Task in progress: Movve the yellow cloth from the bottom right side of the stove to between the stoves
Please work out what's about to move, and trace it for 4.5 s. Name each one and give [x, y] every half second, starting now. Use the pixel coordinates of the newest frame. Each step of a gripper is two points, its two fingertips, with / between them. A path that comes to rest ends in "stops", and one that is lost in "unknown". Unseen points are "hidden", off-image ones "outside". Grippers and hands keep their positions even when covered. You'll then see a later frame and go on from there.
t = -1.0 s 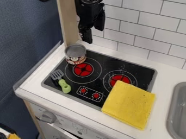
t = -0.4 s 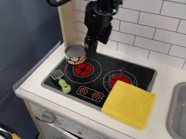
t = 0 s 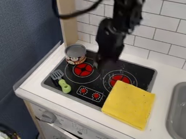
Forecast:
yellow cloth: [129, 104] [129, 104] [130, 104] [132, 100] [135, 90] [130, 81] [117, 74] [104, 68] [102, 66] [101, 66]
black robot gripper: [99, 73]/[112, 62] [112, 102]/[127, 89] [121, 110]/[135, 99] [125, 104]/[139, 95] [128, 93]/[141, 84] [123, 83]/[136, 75] [110, 76]/[122, 68] [97, 69]/[108, 62] [93, 62]/[104, 53] [93, 56]/[104, 46]

